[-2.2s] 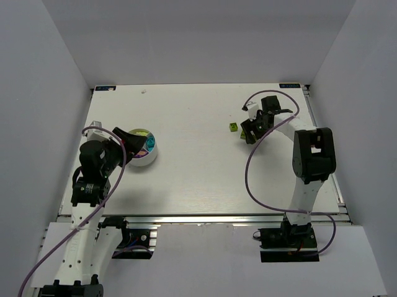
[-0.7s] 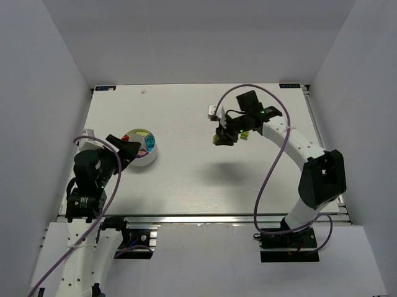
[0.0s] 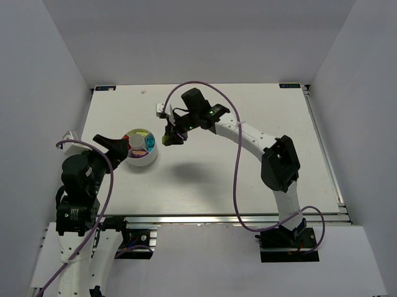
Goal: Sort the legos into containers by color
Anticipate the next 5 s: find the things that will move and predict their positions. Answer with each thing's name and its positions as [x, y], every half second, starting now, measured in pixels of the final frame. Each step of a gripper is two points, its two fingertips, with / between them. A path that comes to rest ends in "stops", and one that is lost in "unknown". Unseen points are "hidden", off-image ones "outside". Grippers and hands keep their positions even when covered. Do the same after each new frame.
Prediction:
lime green lego brick: [166, 139] [143, 137] [135, 135] [135, 136] [138, 143] [138, 143] hidden hidden [138, 143] [138, 143] hidden
robot's left gripper: [111, 151]/[126, 139] [109, 152]/[124, 139] [109, 152]/[124, 139] [109, 152]/[124, 139] [110, 151]/[125, 138] [122, 148]/[131, 141] [132, 149]/[141, 142] [133, 153]/[142, 144] stops
robot's right gripper: [164, 144]/[164, 138] [143, 142]/[144, 135] [132, 139]/[134, 132] [131, 140]/[134, 130] [133, 144]/[136, 132] [173, 104]/[175, 100] [245, 126]/[260, 122] [242, 132]/[255, 131] [241, 134]/[251, 133] [241, 134]/[247, 133] [204, 129]/[208, 125]

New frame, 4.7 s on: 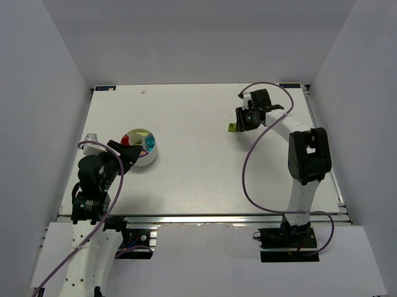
small lime green lego brick: [232, 127] [232, 127] [232, 127] [232, 127] [232, 127] [232, 127] [232, 127] [232, 127] [232, 127] hidden [150, 127]
robot's left gripper: [132, 154]/[141, 146] [128, 149]/[137, 141] [120, 147]/[130, 139] [118, 148]/[129, 140] [118, 148]/[129, 140] [118, 148]/[129, 140] [121, 148]/[131, 140] [127, 146]/[136, 137] stops
robot's right gripper: [236, 130]/[242, 129] [177, 138]/[178, 131] [139, 142]/[140, 136] [133, 136]/[135, 129] [135, 139]/[137, 132] [136, 141]/[139, 131] [191, 110]/[203, 101] [228, 119]/[243, 116] [227, 128]/[240, 127] [228, 129]/[234, 128] [177, 129]/[180, 124]

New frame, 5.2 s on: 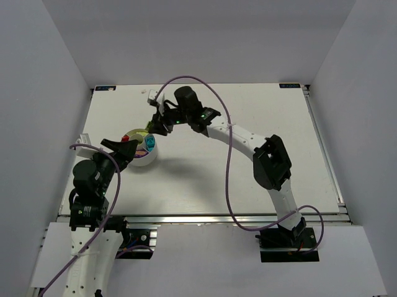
small lime green lego brick: [150, 127] [140, 138] [139, 138] [138, 140] [138, 142] hidden hidden [138, 142] [138, 142] [138, 142] hidden
robot's right gripper: [149, 130]/[151, 124] [135, 143]/[137, 137] [132, 141]/[136, 131] [141, 142]/[148, 124] [220, 101]/[235, 92] [244, 124]/[262, 117] [247, 127]/[265, 121] [248, 129]/[266, 122] stops

